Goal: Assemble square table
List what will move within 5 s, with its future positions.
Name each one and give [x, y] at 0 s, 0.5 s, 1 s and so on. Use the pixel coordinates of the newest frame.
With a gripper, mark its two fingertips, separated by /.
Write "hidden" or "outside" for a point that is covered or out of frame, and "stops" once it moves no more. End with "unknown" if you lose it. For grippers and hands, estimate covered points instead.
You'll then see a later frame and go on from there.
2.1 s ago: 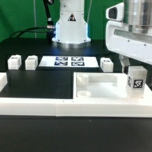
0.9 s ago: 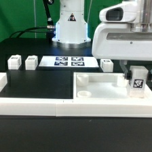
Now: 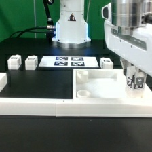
gripper: [129, 77]/[136, 82] [133, 77]/[135, 82] [136, 77]/[134, 81] [134, 77]/[132, 81] [135, 75]/[131, 85] [134, 75]/[131, 85] [134, 67]/[134, 76] [128, 55]/[142, 61] [128, 53]/[149, 56] [125, 55]/[150, 57] [107, 62]/[131, 63]

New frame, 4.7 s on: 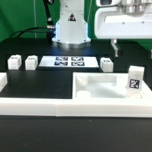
white table leg with tags: [107, 64] [107, 64] [107, 64] [107, 64] [107, 64] [107, 64] [107, 64] [106, 64] [104, 62] [98, 46] [94, 34]
gripper: [123, 56]/[149, 57] [108, 63]/[131, 64] [103, 63]/[125, 62] [102, 61]/[123, 60] [100, 62]/[120, 61] [99, 63]/[119, 63] [97, 63]/[116, 63] [99, 63]/[111, 63] [100, 63]/[109, 63] [93, 39]/[102, 38] [90, 37]/[100, 36]

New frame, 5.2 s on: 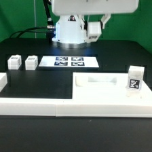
white table leg with tags: [94, 32] [95, 31] [89, 37] [76, 39] [75, 51] [99, 57] [95, 61] [82, 71] [91, 73] [88, 74] [84, 77]
gripper: [86, 28]/[97, 27] [88, 26]/[99, 26] [81, 33]/[95, 33] [69, 31]/[83, 33] [58, 46]/[71, 47] [98, 50]/[112, 49] [87, 54]/[101, 54] [75, 64]/[88, 64] [84, 66]/[97, 67] [81, 66]/[94, 67] [77, 70]/[91, 71]

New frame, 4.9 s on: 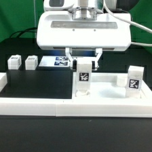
white table leg with tags: [84, 76] [85, 78] stops
gripper: [76, 69]/[90, 70] [79, 73]/[92, 73] [79, 73]/[93, 73] [71, 73]/[100, 74] [71, 73]/[101, 74] [71, 64]/[102, 63] [67, 66]/[99, 64] [69, 70]/[97, 70] [75, 75]/[98, 75] [80, 75]/[92, 75] [82, 76]/[93, 77]

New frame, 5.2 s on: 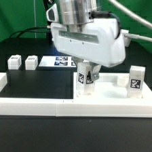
gripper: [84, 75]/[92, 79] [84, 75]/[90, 81] [76, 75]/[95, 80] [68, 77]/[95, 77] [69, 77]/[99, 75] [78, 76]/[91, 77] [81, 75]/[87, 79] [81, 76]/[81, 80] [79, 76]/[95, 81] [72, 77]/[98, 80] [73, 77]/[98, 78]

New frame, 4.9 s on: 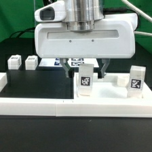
gripper: [73, 77]/[98, 78] [78, 77]/[90, 79] [81, 76]/[83, 80] [81, 75]/[88, 82] [76, 76]/[99, 79] [72, 79]/[102, 78] [78, 78]/[95, 79] [81, 77]/[90, 80] [84, 76]/[86, 80] [78, 74]/[89, 81] [72, 76]/[96, 79]

